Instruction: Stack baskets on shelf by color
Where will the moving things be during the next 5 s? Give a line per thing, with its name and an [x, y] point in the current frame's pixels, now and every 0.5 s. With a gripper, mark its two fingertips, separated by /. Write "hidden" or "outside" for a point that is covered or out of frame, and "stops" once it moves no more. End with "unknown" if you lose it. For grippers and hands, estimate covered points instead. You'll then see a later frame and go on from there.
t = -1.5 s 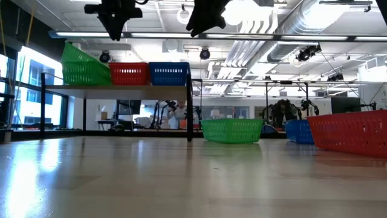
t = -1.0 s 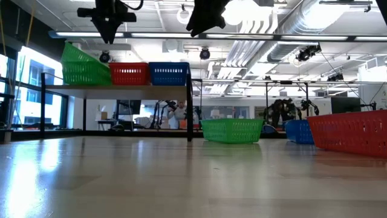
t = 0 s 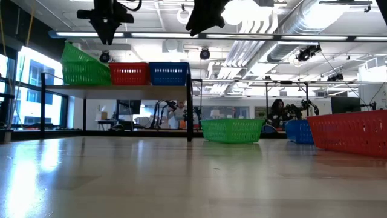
left black gripper: [105, 44]/[109, 45] [108, 48]/[112, 49] [112, 52]/[114, 53] [112, 57]/[115, 58] [113, 62]/[116, 62] [115, 64]/[118, 64] [115, 66]/[118, 66] [111, 70]/[114, 70] [109, 71]/[112, 71] [109, 71]/[112, 71] [112, 69]/[114, 69]

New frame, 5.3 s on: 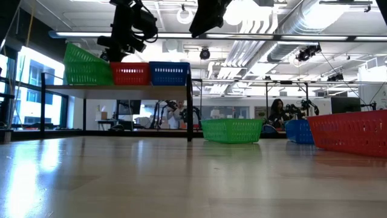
green plastic basket: [92, 65] [94, 65] [96, 66] [97, 67] [97, 69] [98, 72] stops
left black gripper: [113, 68]/[115, 68] [115, 66]/[118, 66] [119, 64]/[121, 64] [121, 63]/[123, 63] [120, 63]/[122, 63] [118, 64]/[121, 64] [117, 66]/[120, 66] [116, 68]/[119, 68] stops

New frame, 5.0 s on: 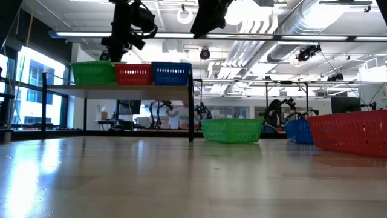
green plastic basket: [99, 72] [101, 68] [103, 65] [101, 67] [100, 70] stops
left black gripper: [114, 67]/[116, 67] [116, 61]/[118, 61] [117, 57]/[119, 57] [116, 60]/[118, 60] [114, 62]/[117, 62] [114, 62]/[117, 62] [114, 62]/[117, 62] [115, 58]/[118, 58] [117, 45]/[119, 45] outside outside
right black gripper: [191, 31]/[195, 38] [191, 31]/[195, 38] [191, 31]/[195, 38] [191, 31]/[194, 38] [190, 31]/[194, 38] [190, 31]/[194, 38] [190, 31]/[194, 38] [189, 30]/[193, 37] [183, 25]/[188, 32] [173, 12]/[176, 15] outside

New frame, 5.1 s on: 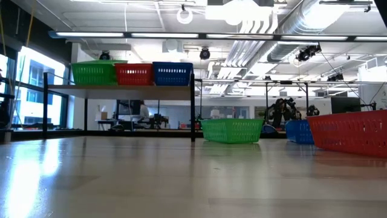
left black gripper: outside [70, 4]/[73, 4] [66, 2]/[69, 2] [68, 4]/[71, 3] [83, 11]/[87, 8] [102, 20]/[108, 17] [114, 34]/[121, 32] [119, 47]/[128, 45] [124, 60]/[135, 57] [122, 63]/[134, 62] [119, 63]/[126, 63]
right black gripper: outside outside [123, 9]/[129, 17] [133, 29]/[140, 34] [146, 39]/[153, 43] [158, 34]/[165, 37] [174, 31]/[179, 34] [177, 35]/[182, 38] [180, 38]/[184, 41] stops

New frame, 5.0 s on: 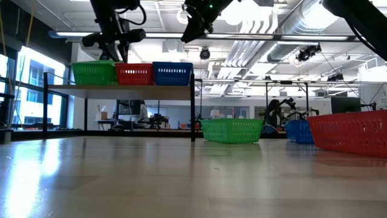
left black gripper: [119, 63]/[126, 63] [120, 64]/[123, 64] [121, 58]/[124, 58] [119, 55]/[122, 54] [117, 63]/[120, 63] [116, 63]/[121, 63] [113, 58]/[121, 57] [98, 55]/[104, 56] [95, 61]/[102, 61] [96, 68]/[102, 68] [98, 74]/[103, 75]
right black gripper: [181, 40]/[186, 43] [181, 40]/[186, 43] [181, 40]/[186, 43] [181, 40]/[186, 43] [181, 40]/[186, 43] [181, 40]/[186, 43] [181, 40]/[186, 43] [178, 38]/[183, 41] [176, 36]/[181, 39] stops

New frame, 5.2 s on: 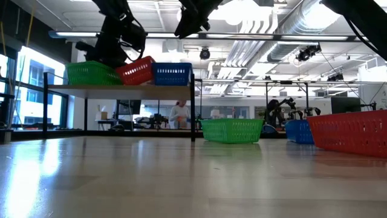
left black gripper: [99, 76]/[103, 77] [96, 74]/[99, 74] [93, 71]/[96, 71] [92, 65]/[95, 65] [104, 54]/[106, 54] [114, 59]/[117, 59] [115, 66]/[118, 66] [116, 70]/[119, 70] [114, 71]/[117, 71] [119, 68]/[122, 68] [128, 62]/[131, 62]

